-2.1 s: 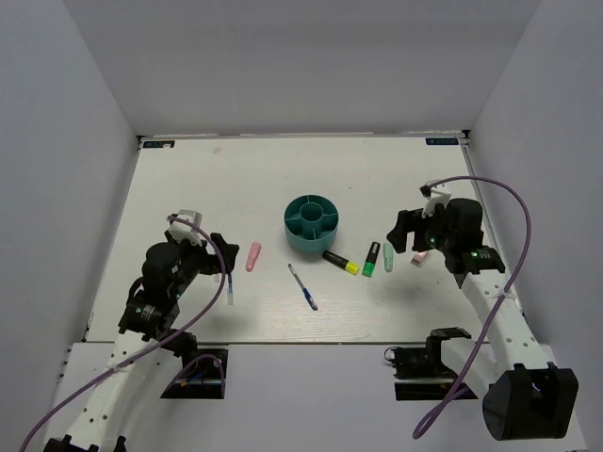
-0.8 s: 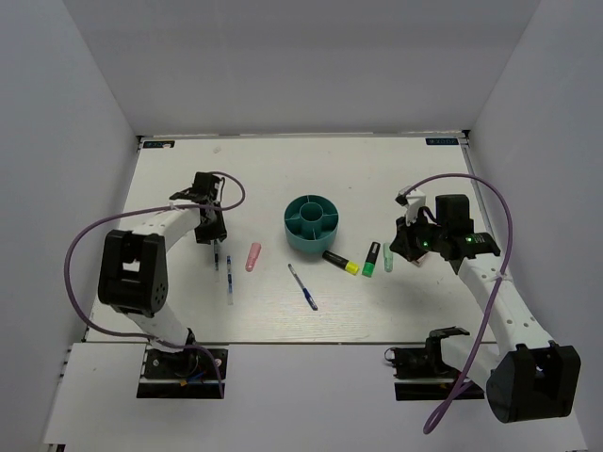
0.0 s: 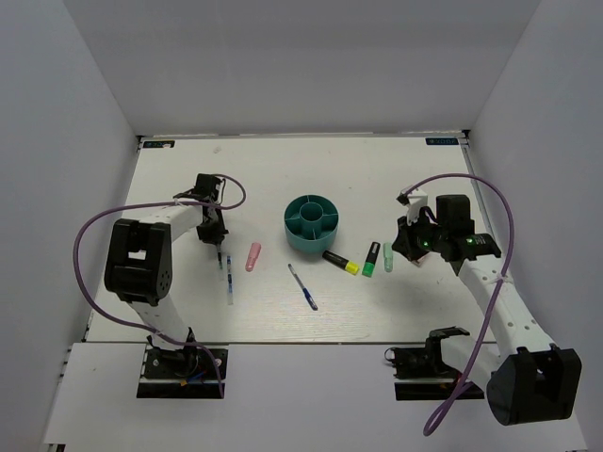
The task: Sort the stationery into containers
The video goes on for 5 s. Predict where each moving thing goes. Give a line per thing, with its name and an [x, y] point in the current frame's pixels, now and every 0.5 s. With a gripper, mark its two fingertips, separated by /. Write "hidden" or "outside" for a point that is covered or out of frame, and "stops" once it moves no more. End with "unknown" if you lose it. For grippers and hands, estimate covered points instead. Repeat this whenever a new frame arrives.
green pen: [220, 259] [240, 238] [274, 204] [287, 192] [295, 194] hidden [303, 202] stops
blue pen with clear cap: [230, 280] [230, 280] [230, 280] [230, 280] [230, 280] [230, 280] [230, 280] [230, 280] [230, 279] [236, 266] [259, 228]
robot's left gripper: [217, 242]/[218, 242] [222, 209]/[224, 209] [275, 177]/[277, 177] [289, 164]/[290, 164] [297, 168]/[299, 168] [295, 178]/[309, 179] [257, 196]/[268, 195] [214, 270]/[233, 265] [221, 275]/[235, 271] [228, 270]/[228, 270] [261, 212]/[261, 212]
robot's right gripper: [393, 246]/[393, 246] [391, 246]/[393, 245] [391, 247]/[391, 247] [390, 248]/[390, 248] [390, 250]/[390, 250] [390, 250]/[390, 250] [388, 252]/[392, 250] stops

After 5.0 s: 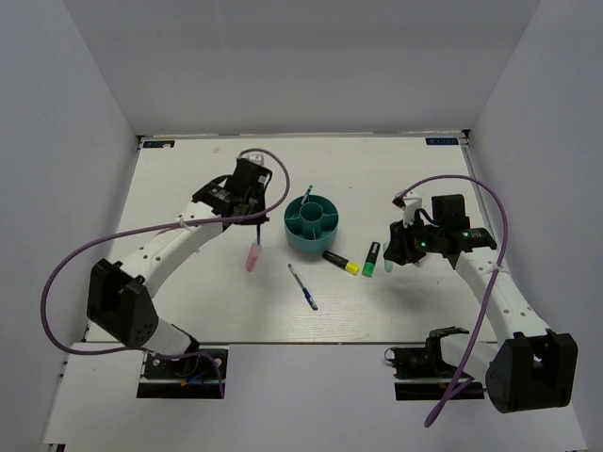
blue pen with clear cap: [258, 229] [278, 201] [295, 195] [301, 196] hidden [302, 199] stops
blue and white pen: [302, 287] [302, 287] [302, 287] [302, 287] [302, 287] [302, 287] [302, 287] [302, 287] [300, 290] [293, 300] [287, 306]
robot's left gripper: [258, 218]/[258, 218] [285, 174]/[286, 174] [298, 169]/[299, 169] [301, 176]/[301, 176] [293, 182]/[309, 184] [286, 212]/[294, 211] [286, 275]/[301, 267] [292, 279]/[303, 272] [289, 284]/[298, 280] [286, 290]/[287, 290] [285, 274]/[286, 274]

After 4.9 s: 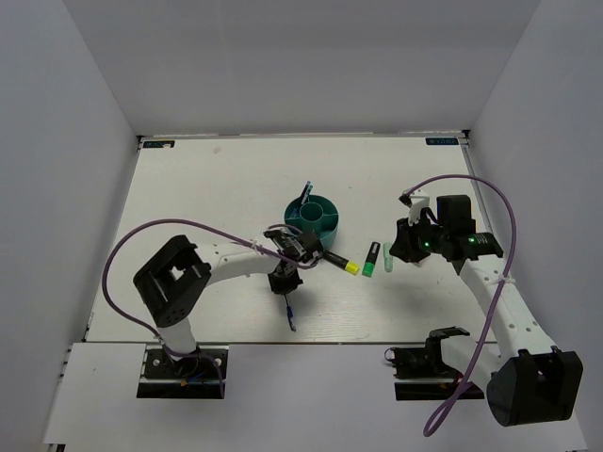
blue and white pen: [287, 306] hidden hidden hidden hidden [290, 222] stops
pale green eraser: [388, 257] [388, 257] [388, 257] [388, 257] [388, 257] [388, 257] [388, 257] [389, 253] [371, 226] [338, 202] [325, 208]
robot's left gripper: [284, 291]/[285, 291] [290, 207]/[291, 207] [301, 188]/[301, 188] [293, 196]/[298, 196] [288, 202]/[306, 200] [225, 211]/[259, 207] [190, 266]/[221, 258] [193, 270]/[223, 262] [202, 278]/[231, 271] [207, 275]/[236, 269] [209, 275]/[238, 270]
robot's right gripper: [390, 251]/[394, 249] [391, 249]/[391, 249] [391, 250]/[391, 250] [391, 250]/[391, 250] [393, 250]/[393, 250] [389, 254]/[403, 252] [382, 257]/[395, 255] [387, 254]/[393, 253] [372, 232]/[377, 230] [332, 201]/[336, 197] [321, 210]/[324, 207]

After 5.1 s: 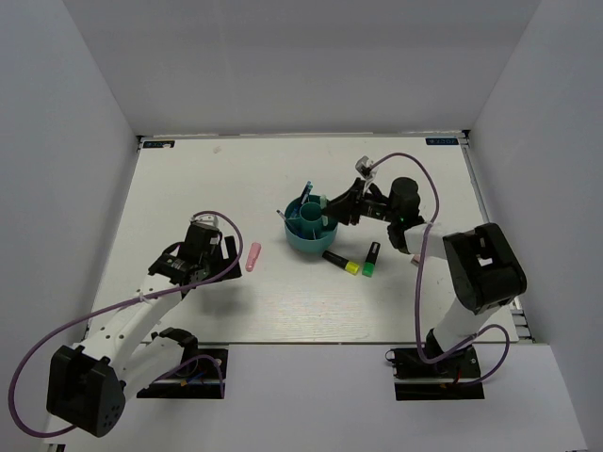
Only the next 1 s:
pale green eraser: [324, 210] [324, 210] [325, 224]
robot's left gripper: [210, 275]/[238, 270] [217, 269]/[245, 266] [232, 254]/[259, 254]

